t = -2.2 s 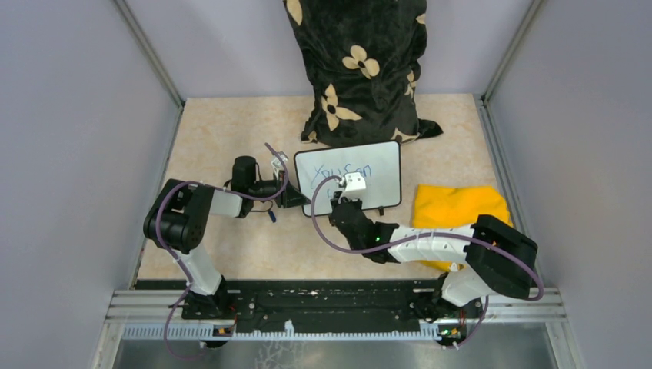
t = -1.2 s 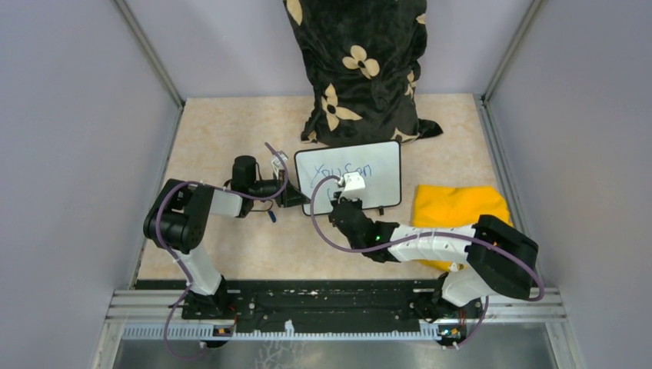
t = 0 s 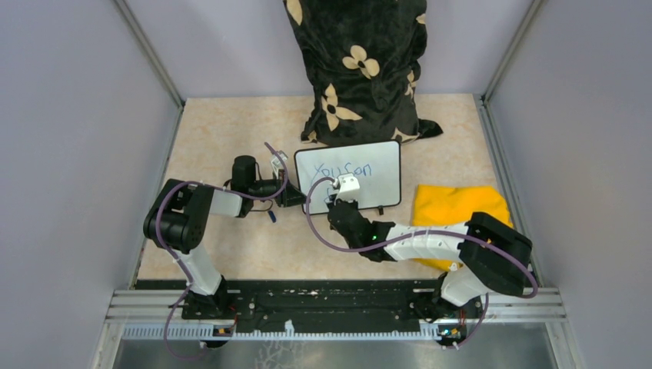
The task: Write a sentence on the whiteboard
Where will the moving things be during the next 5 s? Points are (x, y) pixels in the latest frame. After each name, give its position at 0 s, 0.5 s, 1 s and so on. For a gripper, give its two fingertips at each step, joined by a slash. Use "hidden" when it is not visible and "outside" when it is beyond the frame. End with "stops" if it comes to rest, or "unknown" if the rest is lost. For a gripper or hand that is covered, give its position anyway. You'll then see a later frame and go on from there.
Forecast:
blue marker pen: (333, 195) (340, 193) (348, 192) (346, 192) (343, 192) (344, 194) (347, 196) (347, 194) (347, 192) (344, 188) (343, 188)
robot's right gripper: (332, 205)/(334, 205) (338, 204)/(341, 204) (342, 200)/(345, 200) (340, 199)/(343, 198) (339, 201)/(342, 200) (338, 202)/(341, 202) (343, 206)/(346, 205) (345, 204)/(348, 204) (344, 201)/(347, 200) (341, 197)/(344, 196) (338, 198)/(341, 197)

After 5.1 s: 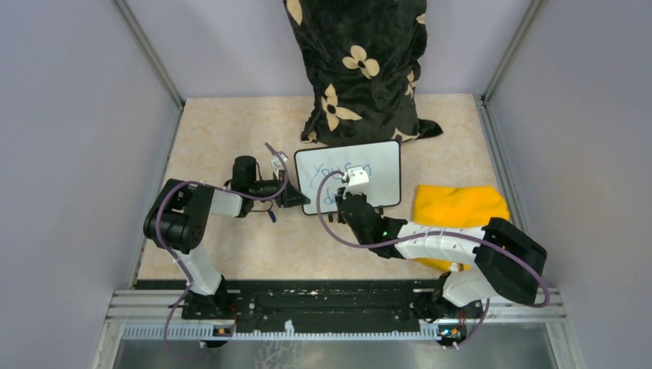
blue marker pen: (342, 189) (354, 186) (365, 184) (365, 187) stops
robot's right gripper: (338, 198)/(341, 197) (339, 202)/(342, 201) (351, 185)/(353, 185) (363, 196)/(366, 196) (361, 197)/(364, 197) (361, 194)/(364, 194) (360, 194)/(363, 193) (362, 200)/(364, 200) (364, 203)/(367, 203) (362, 200)/(365, 199) (359, 199)/(362, 199)

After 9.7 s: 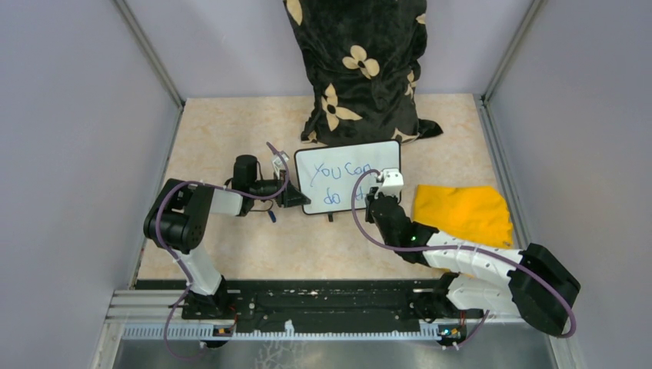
blue marker pen: (375, 190) (377, 189) (378, 189) (379, 192) (381, 191) (382, 189) stops

